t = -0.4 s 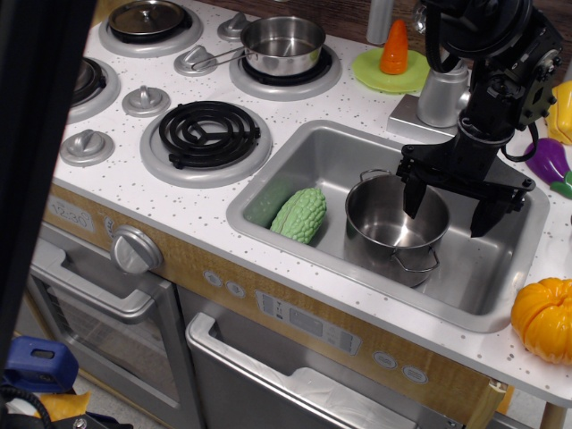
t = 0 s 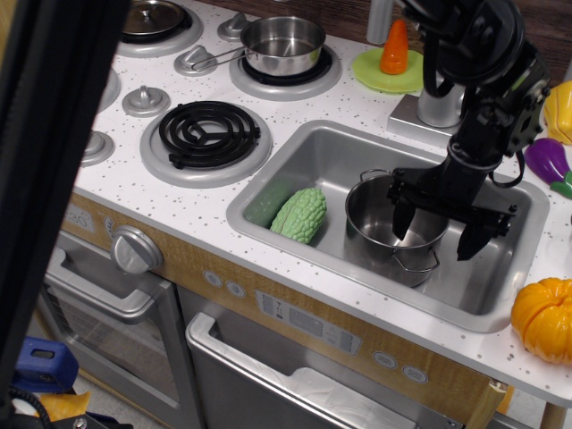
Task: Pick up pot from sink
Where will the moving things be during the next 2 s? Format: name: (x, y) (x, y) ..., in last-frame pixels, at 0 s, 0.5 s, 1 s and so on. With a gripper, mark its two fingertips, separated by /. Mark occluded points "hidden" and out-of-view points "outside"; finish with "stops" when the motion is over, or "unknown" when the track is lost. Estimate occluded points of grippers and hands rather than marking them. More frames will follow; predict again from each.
steel two-handled pot: (395, 229) (395, 229) (392, 229) (380, 214) (379, 199)
black robot gripper: (399, 239)/(460, 259) (398, 243)/(457, 263) (401, 246)/(439, 262) (408, 231)/(428, 243) (419, 217)/(428, 228)

